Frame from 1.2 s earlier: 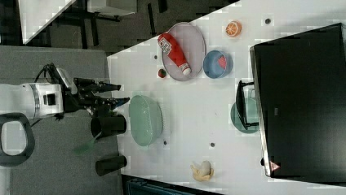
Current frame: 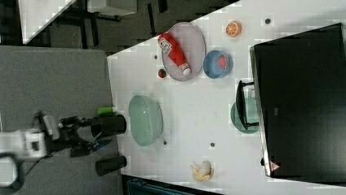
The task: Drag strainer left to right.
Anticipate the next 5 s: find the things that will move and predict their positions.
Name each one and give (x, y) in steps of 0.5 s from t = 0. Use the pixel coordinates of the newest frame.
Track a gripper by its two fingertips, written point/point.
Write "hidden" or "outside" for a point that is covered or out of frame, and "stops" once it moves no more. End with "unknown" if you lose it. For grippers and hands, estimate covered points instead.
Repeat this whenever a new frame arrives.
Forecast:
green oval strainer: (145, 120) (145, 120) (145, 120) (145, 120) (146, 120) (149, 118) (153, 117) (165, 116) (179, 115) (189, 114) (197, 114)
robot gripper: (103, 120)/(111, 141) (114, 122)/(121, 139) (126, 120)/(131, 137) (138, 115)/(142, 135) (149, 111)/(151, 132) (153, 108)/(155, 131) (156, 106)/(159, 130) (171, 105)/(173, 130) (187, 104)/(188, 129) (199, 104)/(200, 129) (209, 104)/(210, 129)

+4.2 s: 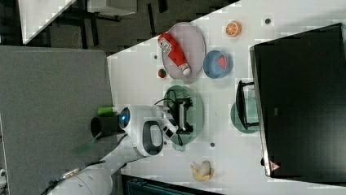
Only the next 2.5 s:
green oval strainer: (183, 115) (191, 114) (199, 113) (207, 113) stops
robot gripper: (192, 103)/(192, 129) (202, 104)/(203, 129) (212, 104)/(213, 129) (222, 104)/(224, 128) (169, 106)/(175, 131) (124, 107)/(135, 134)

